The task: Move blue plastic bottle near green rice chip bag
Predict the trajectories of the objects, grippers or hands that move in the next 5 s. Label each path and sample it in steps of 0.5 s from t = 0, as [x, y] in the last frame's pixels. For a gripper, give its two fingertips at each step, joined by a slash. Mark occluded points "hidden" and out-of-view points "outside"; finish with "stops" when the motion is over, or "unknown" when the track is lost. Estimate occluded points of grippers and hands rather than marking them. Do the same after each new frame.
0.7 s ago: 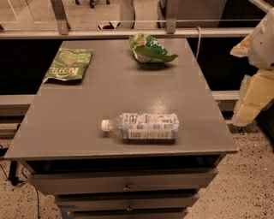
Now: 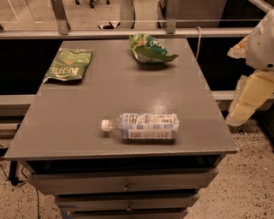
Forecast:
blue-labeled plastic bottle: [142, 126] [142, 126] [142, 126] [142, 126] [138, 126] [134, 126] [139, 119] [150, 107] [164, 90] [163, 87] [162, 77]
robot gripper: [229, 54]/[231, 123] [202, 68]/[201, 134] [176, 83]/[171, 144] [162, 94]/[158, 159] [154, 106]/[150, 155] [148, 114]/[144, 145] [153, 107]/[150, 136] [163, 95]/[161, 123] [177, 80]/[176, 107] [176, 76]/[176, 103] [174, 66]/[176, 91]

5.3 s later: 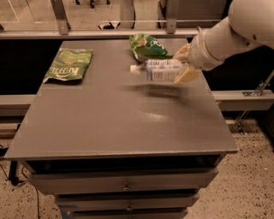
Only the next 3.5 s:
blue-labeled plastic bottle: [161, 70] [165, 66] [165, 64] [164, 63] [163, 61] [164, 62] [165, 64] [166, 65]
robot gripper: [173, 59]/[176, 83] [175, 53]/[177, 77] [174, 53]/[176, 75] [173, 52]/[175, 73] [172, 50]/[174, 72] [182, 41]/[182, 75] [191, 33]/[190, 79] [197, 28]/[195, 81]

